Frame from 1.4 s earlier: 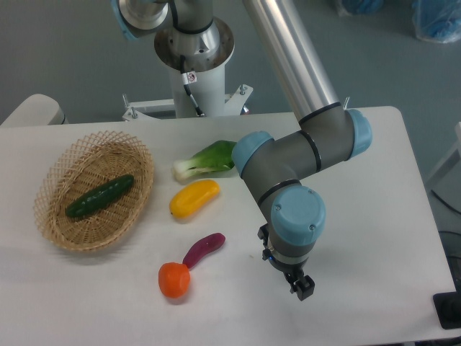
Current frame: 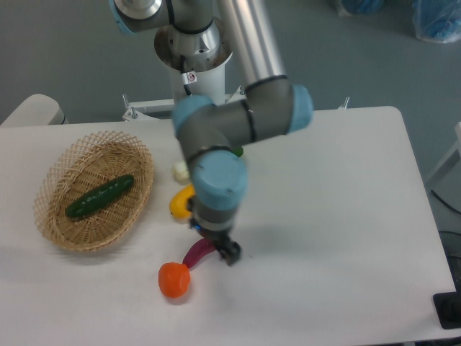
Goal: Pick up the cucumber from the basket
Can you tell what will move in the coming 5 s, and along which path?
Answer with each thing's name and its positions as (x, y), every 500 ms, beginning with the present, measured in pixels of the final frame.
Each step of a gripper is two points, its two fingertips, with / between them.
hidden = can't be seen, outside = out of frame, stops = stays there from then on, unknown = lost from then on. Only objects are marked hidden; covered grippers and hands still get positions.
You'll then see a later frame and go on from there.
dark green cucumber: (99, 196) (99, 196) (99, 196) (99, 196) (99, 197) (96, 200) (137, 212) (190, 230) (238, 250) (260, 258) (283, 266)
gripper: (225, 257)/(201, 225) (155, 224)/(133, 194) (117, 201)/(96, 174) (111, 210)/(89, 185) (106, 205)/(97, 194) (99, 204)/(96, 200) (122, 215)/(118, 211) (192, 231)/(187, 227) (256, 258)/(251, 253) (284, 267)/(279, 262) (291, 270)/(287, 264)

